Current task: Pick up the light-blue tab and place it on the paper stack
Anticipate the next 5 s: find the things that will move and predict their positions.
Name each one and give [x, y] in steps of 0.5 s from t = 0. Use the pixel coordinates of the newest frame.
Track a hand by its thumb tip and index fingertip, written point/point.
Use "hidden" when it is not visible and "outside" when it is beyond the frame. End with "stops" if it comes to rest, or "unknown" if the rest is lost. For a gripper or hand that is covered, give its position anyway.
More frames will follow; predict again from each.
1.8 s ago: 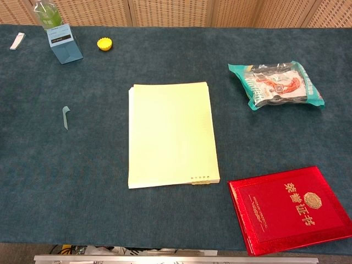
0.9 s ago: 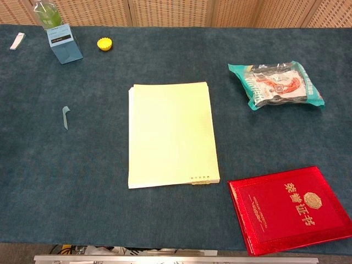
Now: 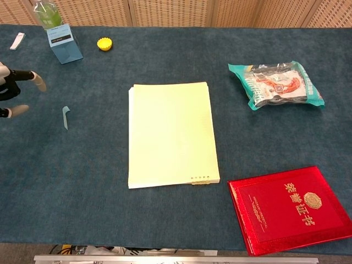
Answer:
light-blue paper tab: [65, 117] [65, 117] [65, 117] [65, 117] [65, 117] [65, 117] [65, 117] [64, 119] [63, 122] [68, 121] [87, 123]
silver robot hand: [28, 107]/[45, 90] [44, 112]/[56, 104] [52, 118]/[59, 112] [59, 123]/[66, 117] [63, 123]/[70, 117] [63, 125]/[69, 119] [62, 126]/[67, 121] [65, 127]/[66, 123] [69, 127]/[68, 124] [75, 126]/[73, 123] [93, 128]/[92, 125]

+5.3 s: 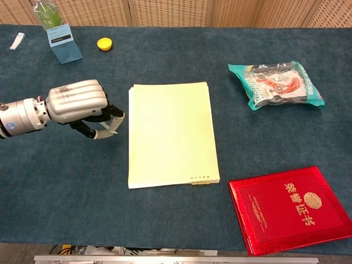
light-blue paper tab: [107, 127] [135, 135] [149, 139] [152, 138] [150, 136] [149, 133] stops
silver robot hand: [112, 133]/[112, 129] [140, 140]/[139, 137] [155, 145]/[154, 142] [157, 144]/[158, 141] [152, 140]/[156, 137] [146, 134]/[154, 128] [141, 127]/[151, 121] [139, 122]/[145, 120] [137, 124]/[144, 123] [136, 125]/[143, 125] [136, 127]/[142, 127]

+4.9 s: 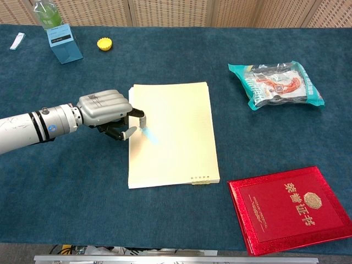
light-blue paper tab: [149, 134] [145, 129] [143, 127] [143, 125] [142, 125] [142, 126] [145, 133] stops
silver robot hand: [136, 128]/[142, 128] [135, 123]/[142, 124] [136, 123]/[142, 124] [135, 120]/[142, 122] [133, 120]/[140, 122] [132, 123]/[139, 124] [136, 127]/[142, 128] [138, 128]/[145, 129] [139, 127]/[146, 128] [136, 124]/[143, 124] [132, 123]/[140, 124]

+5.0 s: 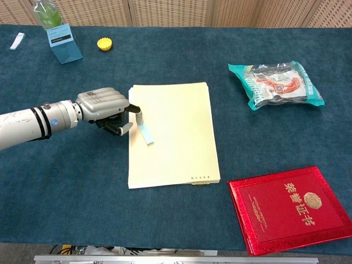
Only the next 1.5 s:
silver robot hand: [132, 123]/[140, 124] [130, 114]/[140, 112] [61, 64]/[71, 53] outside

